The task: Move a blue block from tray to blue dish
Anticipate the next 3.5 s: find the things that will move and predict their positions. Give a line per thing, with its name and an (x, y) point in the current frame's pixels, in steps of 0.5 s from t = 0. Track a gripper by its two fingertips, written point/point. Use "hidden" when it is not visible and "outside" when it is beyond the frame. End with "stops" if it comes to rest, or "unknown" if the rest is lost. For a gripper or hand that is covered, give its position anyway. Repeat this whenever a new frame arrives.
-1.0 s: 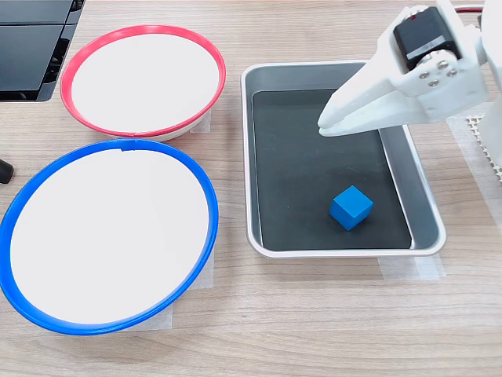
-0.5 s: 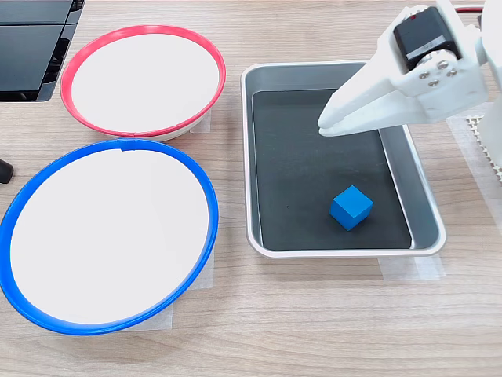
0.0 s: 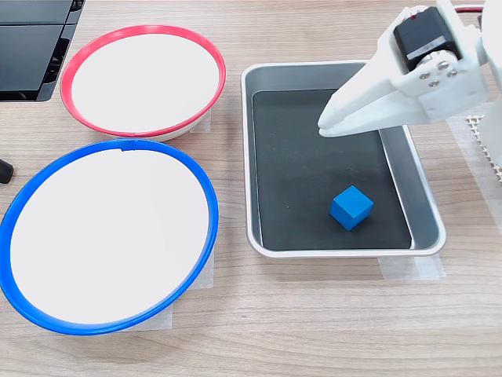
blue block: (351, 207) (351, 207) (351, 207) (354, 187) (281, 207) (188, 237) (96, 268) (96, 268)
white robot gripper: (320, 124)/(322, 132) (366, 145)/(374, 152) (336, 193)/(378, 180) (335, 189)/(371, 175) (309, 149)/(333, 143) (274, 103)/(289, 106) (239, 57)/(245, 69) (304, 108)/(306, 118)

